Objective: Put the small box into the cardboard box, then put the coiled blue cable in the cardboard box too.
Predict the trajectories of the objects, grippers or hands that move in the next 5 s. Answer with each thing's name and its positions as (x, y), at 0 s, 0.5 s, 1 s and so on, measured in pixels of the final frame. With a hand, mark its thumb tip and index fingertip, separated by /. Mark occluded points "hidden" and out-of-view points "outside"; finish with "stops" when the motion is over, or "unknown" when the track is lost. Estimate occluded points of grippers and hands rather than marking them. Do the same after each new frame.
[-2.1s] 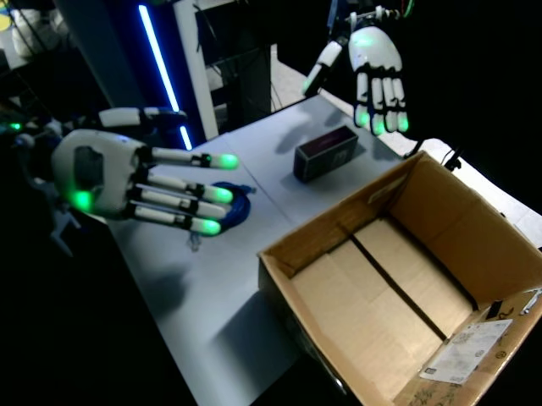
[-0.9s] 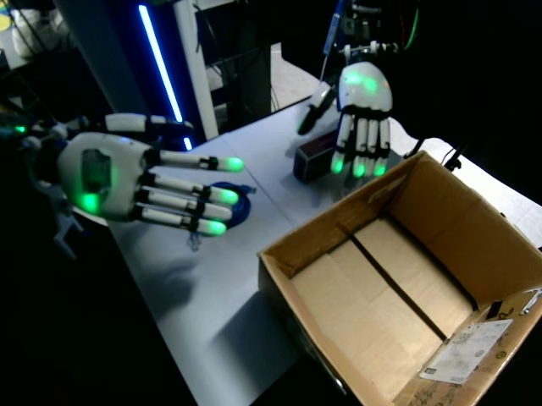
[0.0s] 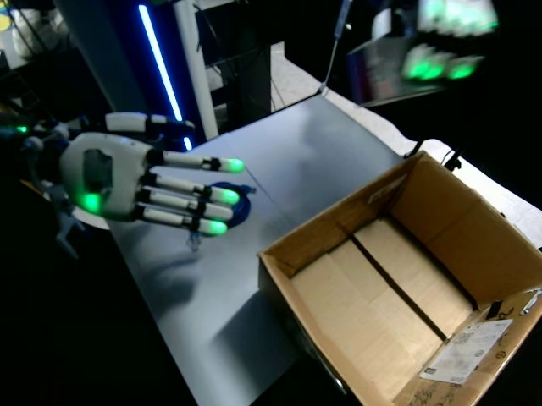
small dark box: (396, 69) (418, 172) (421, 188) (404, 225) (386, 261) stops
coiled blue cable: (220, 210) (220, 210) (220, 210) (220, 210) (220, 210) (220, 210) (220, 210) (219, 212) (213, 216) stops
left robot hand: (194, 129)/(244, 166) (198, 135)/(246, 170) (205, 132)/(257, 160) (202, 135)/(259, 165) (200, 138)/(260, 169) (198, 157)/(269, 173) (205, 172)/(276, 181) (212, 182)/(272, 192) (215, 185)/(263, 203) (212, 182)/(268, 191) (202, 176)/(271, 184)
right robot hand: (379, 55)/(410, 76) (398, 154)/(436, 179) (390, 165)/(511, 193) (360, 143)/(453, 173) (329, 121)/(394, 152) (324, 120)/(389, 148) (324, 119)/(388, 147) (323, 119)/(386, 149) stops

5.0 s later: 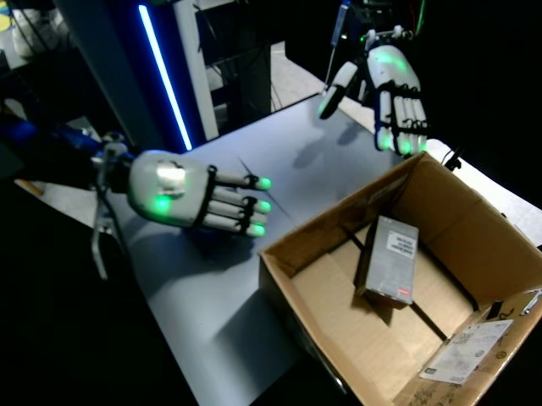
coiled blue cable: (213, 220) (213, 220) (213, 220) (212, 220) (211, 218) (210, 215) (207, 204) (217, 155) (244, 116) (332, 184) (369, 250)
left robot hand: (202, 176)/(271, 184) (193, 188)/(261, 200) (191, 192)/(259, 206) (198, 190)/(254, 209) (205, 190)/(251, 213) (211, 190)/(252, 212) (210, 178)/(252, 201) (214, 122)/(262, 140) (242, 68)/(306, 81) (332, 140)/(396, 156) (310, 161)/(385, 172)
right robot hand: (322, 118)/(383, 150) (324, 118)/(384, 150) (324, 118)/(384, 149) (324, 117)/(383, 148) (324, 117)/(382, 149) (324, 117)/(382, 150) (323, 117)/(383, 150) (322, 117)/(381, 148) (322, 118)/(379, 149) (321, 119)/(377, 148) (321, 110)/(382, 131)

